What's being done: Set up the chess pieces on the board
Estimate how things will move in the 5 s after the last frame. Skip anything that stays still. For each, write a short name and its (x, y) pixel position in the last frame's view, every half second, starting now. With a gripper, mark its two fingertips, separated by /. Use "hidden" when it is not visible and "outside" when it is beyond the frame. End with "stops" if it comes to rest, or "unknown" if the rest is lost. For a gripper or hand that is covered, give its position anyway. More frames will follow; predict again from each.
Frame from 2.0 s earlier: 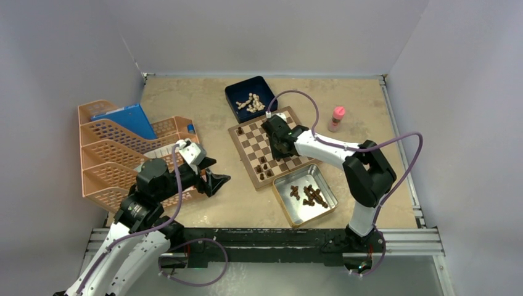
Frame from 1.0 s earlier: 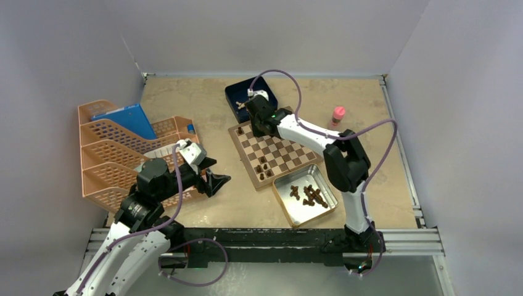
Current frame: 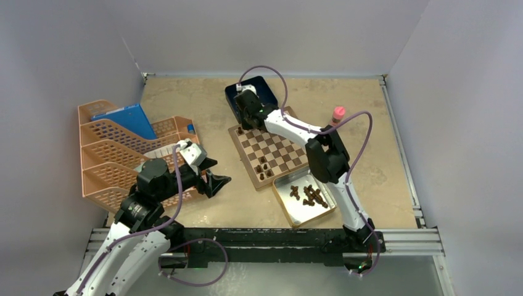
robot's left gripper: (218, 161)/(230, 177) (218, 162)/(230, 177) (218, 162)/(230, 177) (217, 161)/(230, 176) (212, 157)/(230, 170) (209, 156)/(227, 170) stops
robot's right gripper: (247, 124)/(248, 124) (245, 127)/(248, 126) (244, 126)/(248, 124) (243, 118)/(248, 117) (271, 125)/(277, 124) (298, 164)/(304, 164) (304, 179)/(310, 179) (306, 182)/(312, 183) (310, 181)/(318, 182) stops

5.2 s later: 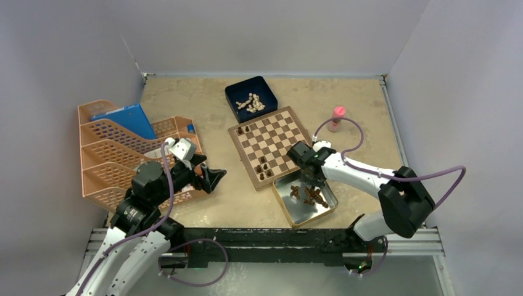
dark brown pawn: (312, 187) hidden hidden hidden hidden hidden hidden (249, 135) stops
robot's right gripper: (313, 182)/(315, 183) (309, 171)/(311, 171) (287, 141)/(289, 141) (260, 130)/(261, 130) (251, 133)/(253, 133) stops

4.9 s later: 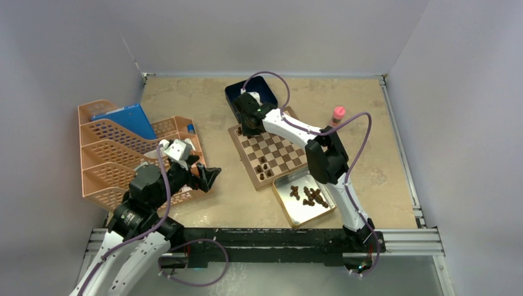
robot's right gripper: (248, 134)/(251, 133) (248, 134)/(251, 134) (249, 133)/(251, 133) (248, 133)/(253, 133) (254, 136)/(262, 135) (260, 138)/(265, 137) (253, 144)/(256, 143) (252, 141)/(253, 141) (251, 139)/(252, 138) stops

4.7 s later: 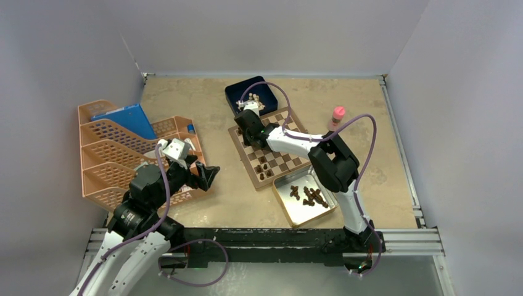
tall dark brown chess piece: (295, 193) (295, 193) (295, 193) (295, 193) (295, 193) (295, 193) (295, 193) (295, 193) hidden (279, 179) (259, 149)
robot's left gripper: (198, 156)/(218, 166) (198, 156)/(218, 166) (198, 156)/(218, 166) (199, 156)/(219, 167) (203, 158)/(222, 169) (203, 158)/(223, 169) (203, 158)/(223, 169) (204, 158)/(223, 170) (200, 157)/(220, 167) (213, 152)/(228, 159) (230, 139)/(239, 144)
robot's right gripper: (250, 137)/(251, 137) (250, 137)/(251, 136) (249, 137)/(251, 136) (253, 127)/(257, 127) (290, 164)/(295, 165) (294, 184)/(299, 184) (294, 190)/(299, 190) (293, 192)/(296, 192) (294, 192)/(297, 192) (280, 171)/(282, 172) (260, 142)/(260, 144)

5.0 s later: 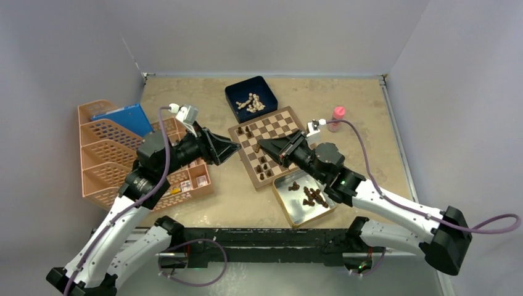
tall dark brown chess piece: (257, 147) (253, 140) (253, 137) (252, 139) (250, 143) (248, 143) (246, 144) (243, 151) stops
robot's left gripper: (231, 139)/(240, 144) (243, 136)/(249, 140) (248, 137)/(253, 140) (252, 139)/(253, 140) (250, 144)/(251, 145) (247, 144)/(248, 145) (244, 143)/(245, 144) (243, 151)/(244, 152) (244, 155)/(245, 155) (246, 154)/(249, 155) (247, 150)/(251, 152)
robot's right gripper: (259, 142)/(260, 143) (254, 133)/(254, 135) (255, 130)/(255, 132) (253, 131)/(252, 133) (253, 137)/(253, 139) (254, 152)/(254, 154) (274, 156)/(277, 157) (291, 162)/(295, 162) (293, 162)/(297, 163) stops

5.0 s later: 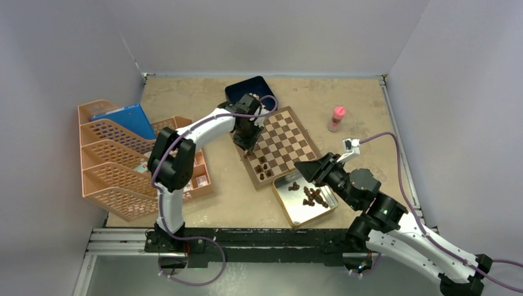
tall dark brown chess piece: (246, 154) (246, 154) (246, 154) (246, 154) (250, 150) (255, 144) (260, 142) (261, 145) (261, 148) stops
robot's left gripper: (246, 149)/(251, 152) (243, 147)/(250, 150) (242, 147)/(249, 150) (245, 149)/(251, 151) (248, 150)/(250, 151) (251, 144)/(253, 145) (262, 135)/(264, 135) (264, 139)/(265, 138) (262, 141)/(264, 140) (263, 143)/(264, 142) (263, 145)/(264, 144)
robot's right gripper: (295, 163)/(299, 163) (294, 163)/(298, 163) (292, 164)/(296, 164) (292, 164)/(297, 164) (292, 164)/(297, 164) (289, 161)/(294, 161) (268, 142)/(274, 138) (272, 144)/(279, 136) (264, 156)/(268, 149) (264, 156)/(268, 150) (260, 158)/(264, 153)

